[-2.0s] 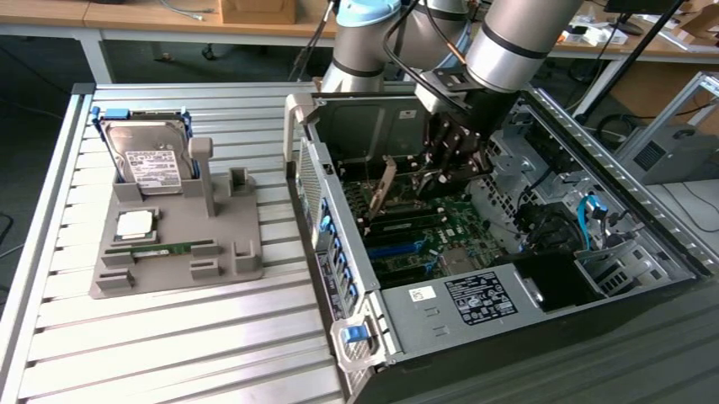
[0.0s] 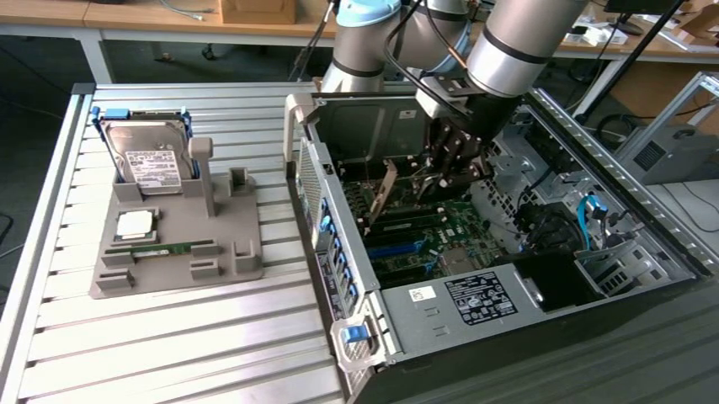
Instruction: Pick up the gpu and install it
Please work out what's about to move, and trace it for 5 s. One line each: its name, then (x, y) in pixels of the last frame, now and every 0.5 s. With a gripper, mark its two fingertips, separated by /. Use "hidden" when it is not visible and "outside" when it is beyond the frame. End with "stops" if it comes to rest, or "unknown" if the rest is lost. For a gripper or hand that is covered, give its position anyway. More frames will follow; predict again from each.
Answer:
graphics card with metal bracket: (427, 190) (427, 191) (426, 192) (426, 193) (426, 194) (426, 197) (425, 201) stops
gripper: (429, 182)/(434, 190) (428, 183)/(434, 191) (427, 183)/(433, 192) (427, 184)/(433, 193) (427, 186)/(433, 194) (427, 188)/(433, 197) (426, 193)/(432, 202) stops

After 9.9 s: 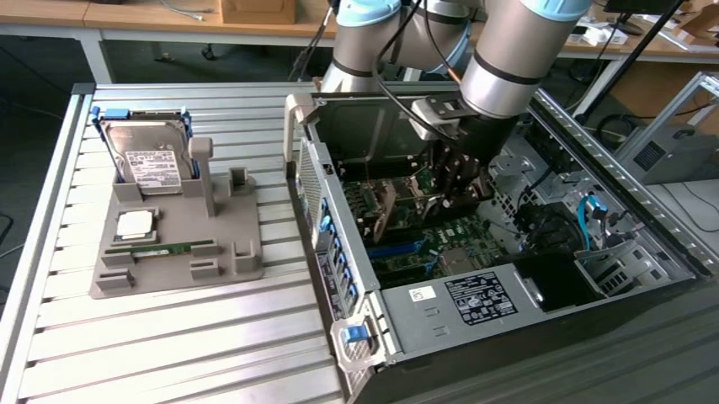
graphics card with metal bracket: (430, 210) (429, 210) (424, 212) (417, 217) (414, 219) (410, 222) (407, 225) (403, 228) (400, 231) stops
gripper: (434, 202)/(439, 211) (434, 203)/(438, 212) (425, 205)/(430, 214) (421, 210)/(426, 219) (420, 214)/(424, 223) (414, 216)/(418, 225) (410, 219)/(414, 228) (405, 223)/(409, 233) (401, 226)/(405, 235) stops

